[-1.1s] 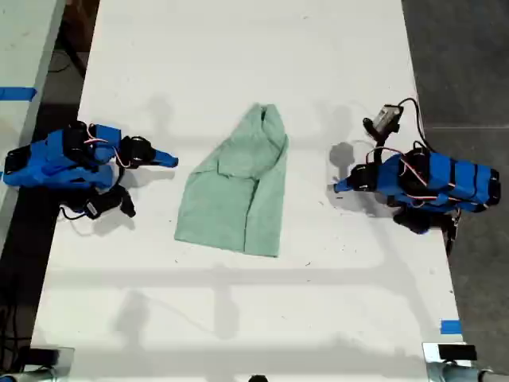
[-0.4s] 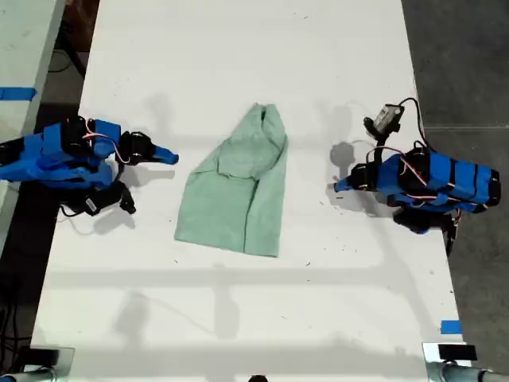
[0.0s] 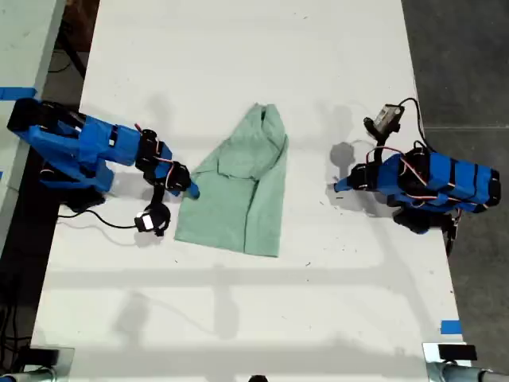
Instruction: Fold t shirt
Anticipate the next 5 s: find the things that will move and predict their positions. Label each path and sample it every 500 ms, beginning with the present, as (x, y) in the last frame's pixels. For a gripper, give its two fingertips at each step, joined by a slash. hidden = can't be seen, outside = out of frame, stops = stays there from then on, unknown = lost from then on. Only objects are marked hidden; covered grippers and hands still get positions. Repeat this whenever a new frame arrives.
light green t-shirt: (238, 191) (234, 192) (244, 193) (252, 194) stops
robot's left gripper: (188, 192)/(199, 193) (190, 196)/(191, 196) (217, 204)/(217, 204) (241, 209)/(242, 209) (256, 203)/(266, 204) (242, 174)/(242, 174) (191, 162)/(191, 162) (183, 165)/(183, 165) stops

